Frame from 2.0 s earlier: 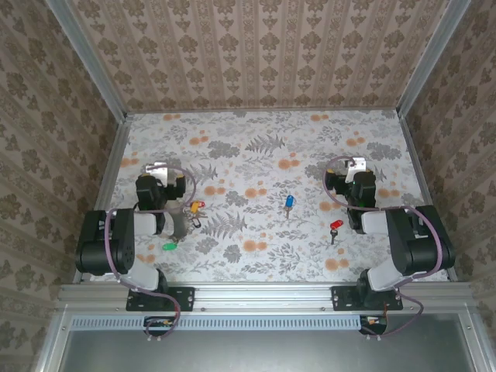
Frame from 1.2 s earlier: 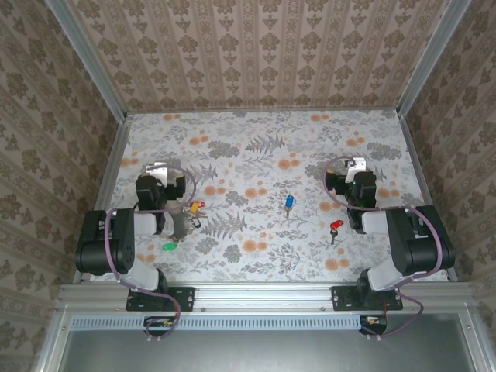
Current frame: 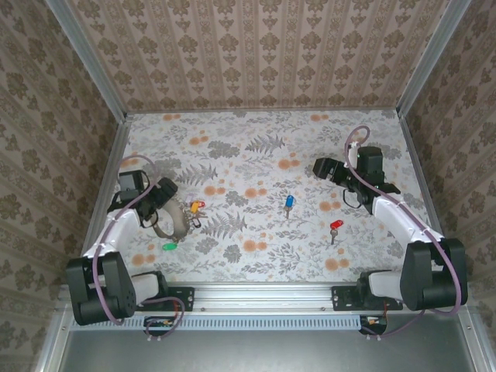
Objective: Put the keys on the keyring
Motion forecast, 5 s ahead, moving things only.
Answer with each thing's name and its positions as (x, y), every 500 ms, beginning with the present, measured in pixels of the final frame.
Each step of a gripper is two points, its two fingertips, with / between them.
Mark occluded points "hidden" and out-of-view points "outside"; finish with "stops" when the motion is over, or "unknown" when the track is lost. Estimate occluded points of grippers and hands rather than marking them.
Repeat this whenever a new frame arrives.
metal keyring plate with coloured tags: (171, 219) (171, 219) (196, 213) (221, 206) (246, 199) (247, 198) (249, 198) (251, 193) (252, 177) (249, 145) (244, 156)
robot's left gripper: (154, 206)/(171, 188) (165, 214)/(182, 196) (182, 204)/(201, 191) (223, 192)/(241, 188) (237, 188)/(254, 188) (217, 195)/(231, 192) (221, 198)/(232, 195) (222, 198)/(234, 195) (192, 180)/(214, 175) (192, 135)/(214, 142) (215, 140)/(225, 148)
robot's right gripper: (316, 164)/(335, 171) (312, 173)/(331, 180) (310, 176)/(328, 184) (307, 181)/(324, 188) (289, 190)/(302, 194) (267, 200)/(278, 203) (264, 204)/(273, 207) (262, 196)/(266, 198) (266, 183)/(268, 182) (267, 150)/(268, 149) (262, 153)/(262, 151)

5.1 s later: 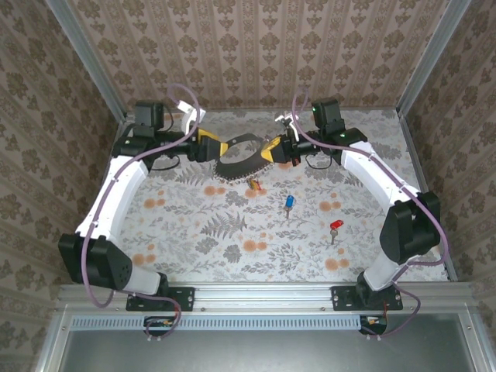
metal keyring plate with coloured tags: (243, 158) (241, 159) (242, 157) (247, 153) (257, 148) (259, 146) (257, 145) (256, 144) (254, 145) stops
robot's left gripper: (219, 140)/(227, 147) (234, 146)/(237, 150) (238, 152)/(238, 152) (244, 149)/(244, 149) (252, 141)/(252, 141) (252, 138)/(252, 138) (251, 141)/(251, 141) (248, 137)/(248, 137) (248, 138)/(248, 139) (244, 137)/(244, 137) (243, 137)/(244, 137)
robot's right gripper: (262, 154)/(263, 153) (261, 154)/(261, 152) (263, 153)/(264, 149) (297, 158)/(308, 148) (264, 187)/(267, 181) (260, 177)/(265, 171) (264, 175)/(269, 170) (270, 181)/(274, 176) (261, 182)/(265, 177) (256, 179)/(260, 174) (256, 176)/(259, 172)

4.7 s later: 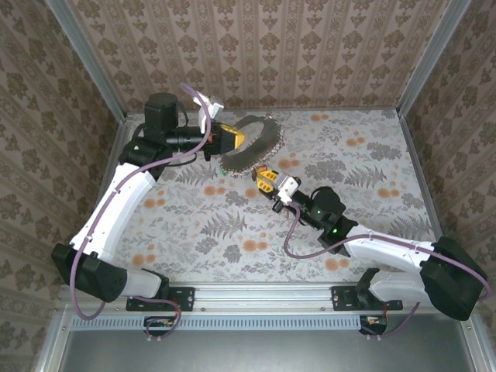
metal keyring plate with coloured tags: (251, 145) (251, 145) (250, 145) (250, 145) (250, 144) (250, 144) (250, 143) (250, 143) (248, 146) (246, 149) (246, 158)
robot's left gripper: (243, 137)/(244, 137) (243, 137)/(244, 137) (243, 137)/(244, 137) (243, 137)/(244, 137) (243, 137)/(243, 137) (243, 136)/(243, 137) (243, 136)/(243, 136) (243, 136)/(243, 136) (238, 136)/(238, 136) (235, 141)/(236, 141) (231, 151)/(235, 149)
robot's right gripper: (257, 178)/(260, 174) (255, 175)/(258, 171) (255, 172)/(259, 168) (252, 172)/(256, 168) (252, 169)/(256, 166) (250, 169)/(253, 165) (252, 165)/(254, 164) (252, 165)/(254, 163) (254, 165)/(254, 164) (261, 166)/(261, 165) (261, 167)/(262, 166)

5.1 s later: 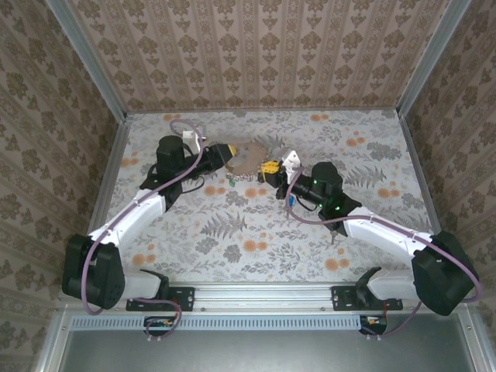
metal keyring plate with coloured tags: (246, 160) (248, 174) (239, 197) (232, 209) (244, 211) (258, 208) (255, 208) stops
robot's left gripper: (230, 153)/(234, 150) (227, 178)/(236, 173) (208, 190)/(224, 184) (186, 183)/(206, 180) (212, 186)/(223, 192) (235, 185)/(240, 193) (248, 182)/(250, 189) (252, 192)/(253, 200) (254, 201)/(255, 208) (259, 204)/(259, 210) (263, 201)/(263, 207)
robot's right gripper: (262, 167)/(262, 166) (260, 175)/(260, 174) (253, 189)/(253, 189) (238, 213)/(238, 212) (254, 202)/(254, 202) (263, 196)/(263, 196) (255, 195)/(255, 194) (257, 202)/(257, 202) (264, 215)/(264, 214) (267, 209)/(267, 208) (269, 206)/(269, 206)

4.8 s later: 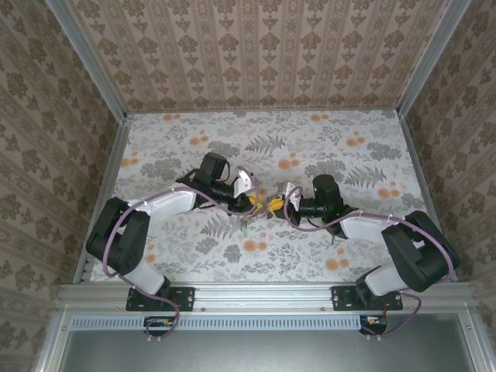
robot's right gripper: (268, 207)/(269, 207) (269, 206)/(269, 206) (268, 204)/(269, 204) (268, 202)/(268, 202) (266, 202)/(267, 199) (264, 201)/(265, 198) (262, 200)/(262, 199) stops

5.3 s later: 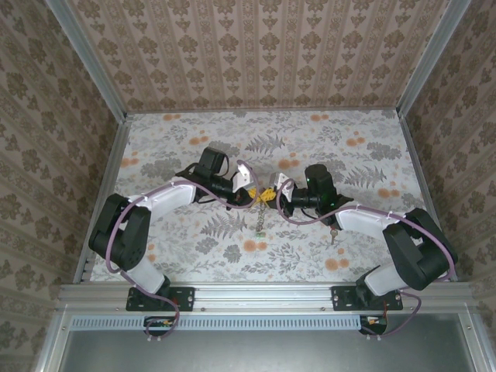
robot's right gripper: (261, 198)/(261, 198) (260, 198)/(260, 197) (262, 200)/(263, 196) (262, 199)/(263, 194) (263, 199)/(264, 195) (264, 199)/(265, 197) (263, 197)/(263, 196) (262, 197)/(262, 197) (265, 200)/(267, 192) (294, 188)/(301, 187) (287, 207)/(295, 209)

